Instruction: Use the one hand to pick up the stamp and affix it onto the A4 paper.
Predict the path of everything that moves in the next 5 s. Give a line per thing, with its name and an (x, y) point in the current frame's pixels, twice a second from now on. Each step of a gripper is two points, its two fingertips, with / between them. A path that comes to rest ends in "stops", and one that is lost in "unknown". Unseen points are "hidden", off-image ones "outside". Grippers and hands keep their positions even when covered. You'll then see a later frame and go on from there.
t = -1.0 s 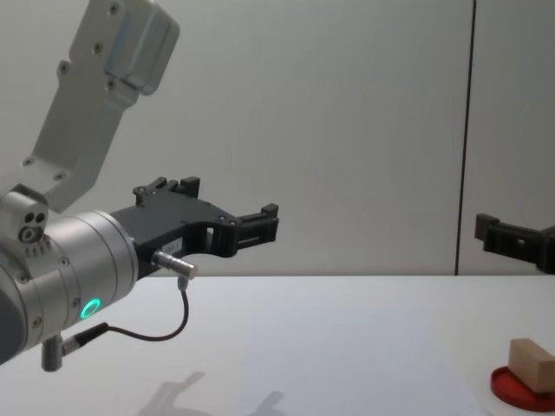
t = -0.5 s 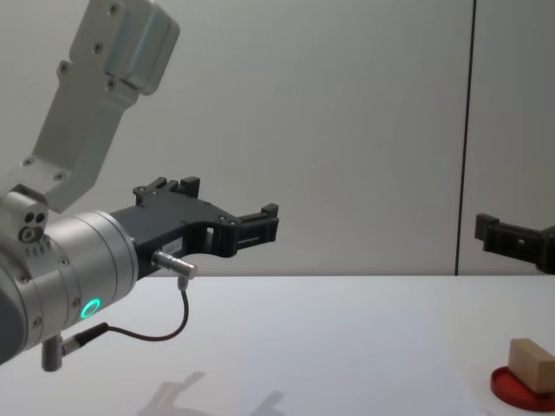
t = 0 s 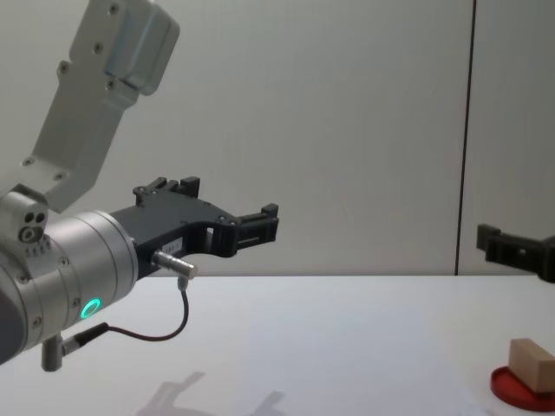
wooden block stamp: (533, 365) (533, 365) (533, 365) (533, 365) (529, 364) (507, 349) (459, 333) (405, 344) (387, 369) (384, 380) (382, 390)
robot's right gripper: (478, 237)/(553, 222) (489, 290)/outside (492, 338)/outside (493, 363)/(550, 352) (507, 357)/(532, 351) (500, 344)/(516, 340) (439, 317)/(454, 312) (385, 335)/(399, 329) (370, 367)/(384, 362) (367, 385)/(381, 380) (366, 387)/(380, 381)

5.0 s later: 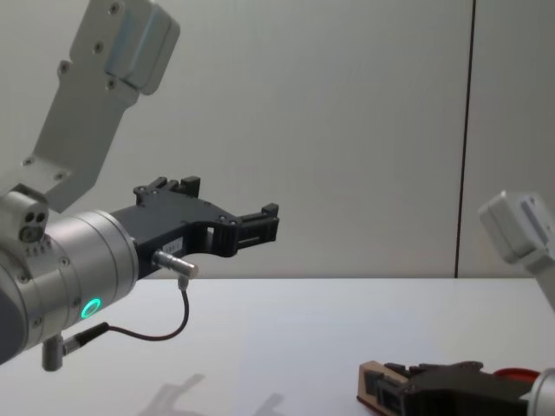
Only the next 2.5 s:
wooden block stamp: (382, 390) (411, 333) (467, 312) (501, 334) (514, 348) (522, 359)
robot's right gripper: (366, 387)/(380, 381) (395, 325)/(409, 320) (455, 303)/(469, 299) (490, 324)/(504, 320) (504, 347)/(519, 342) (495, 354)/(533, 343)

